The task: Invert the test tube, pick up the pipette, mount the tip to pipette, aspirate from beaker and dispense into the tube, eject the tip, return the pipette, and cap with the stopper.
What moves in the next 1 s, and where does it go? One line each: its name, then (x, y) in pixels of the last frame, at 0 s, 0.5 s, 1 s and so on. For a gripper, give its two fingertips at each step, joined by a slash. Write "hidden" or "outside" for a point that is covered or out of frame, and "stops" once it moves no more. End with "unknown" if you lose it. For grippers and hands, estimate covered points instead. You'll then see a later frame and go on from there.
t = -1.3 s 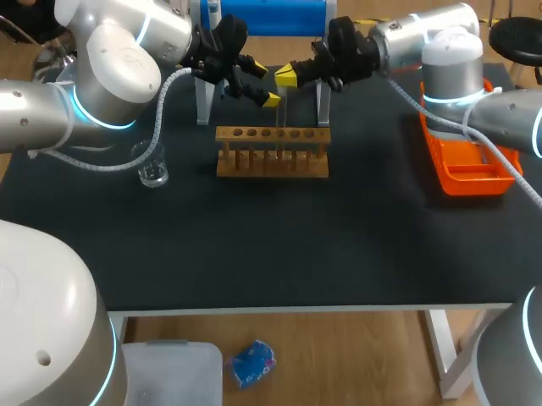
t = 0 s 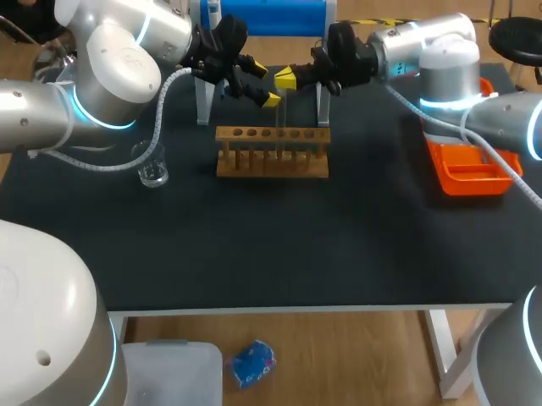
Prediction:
robot's right gripper: (272, 83)/(272, 83) (272, 83)/(272, 83) (275, 73)/(275, 73)

